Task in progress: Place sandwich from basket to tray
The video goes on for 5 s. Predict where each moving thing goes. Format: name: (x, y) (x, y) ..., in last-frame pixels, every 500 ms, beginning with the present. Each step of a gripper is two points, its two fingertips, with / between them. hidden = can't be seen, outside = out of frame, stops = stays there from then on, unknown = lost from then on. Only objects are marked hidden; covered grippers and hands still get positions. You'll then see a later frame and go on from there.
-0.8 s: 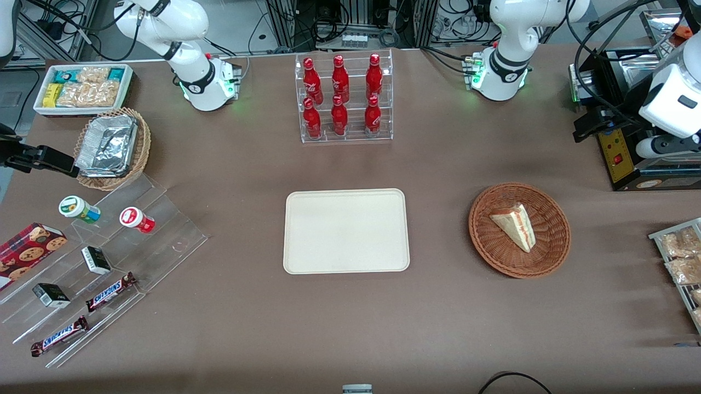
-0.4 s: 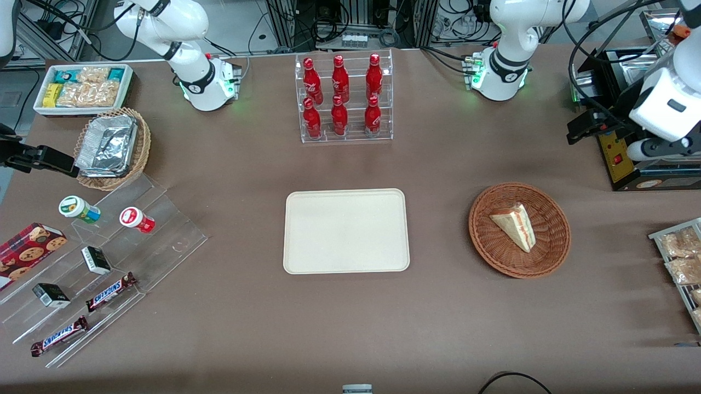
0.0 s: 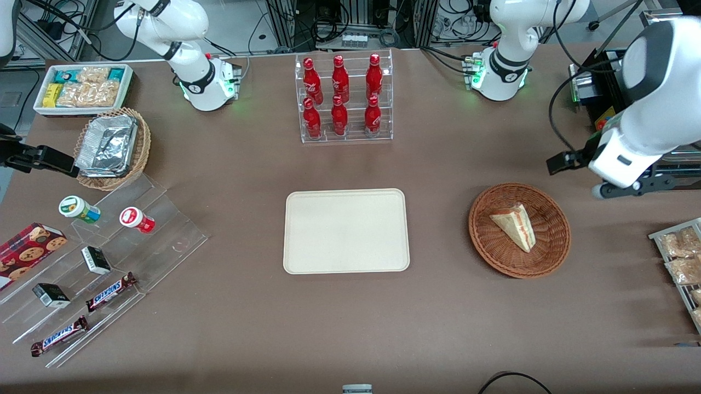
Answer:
triangular sandwich: (516, 225) (516, 225) (516, 225) (516, 225) (516, 225) (523, 222) (498, 226) (430, 226) (378, 225) (367, 227) (366, 229)
gripper: (552, 170)/(592, 164) (534, 197)/(565, 183) (516, 214)/(542, 198) (506, 224)/(530, 208) (503, 226)/(519, 213) (515, 216)/(523, 210) (498, 211)/(504, 208) (421, 207)/(428, 206) (372, 212)/(378, 211) (363, 214)/(369, 215) (363, 218)/(369, 218)

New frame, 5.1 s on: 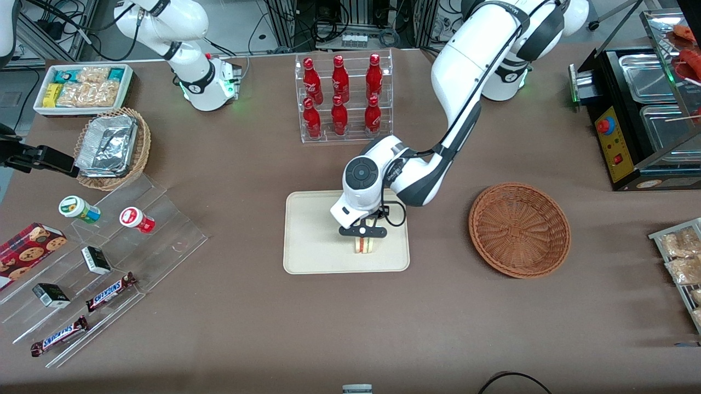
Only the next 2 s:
gripper: (362, 218)/(369, 219) (353, 218)/(378, 219) (349, 219)/(378, 218) (362, 210)/(395, 207) (426, 223)/(462, 219)

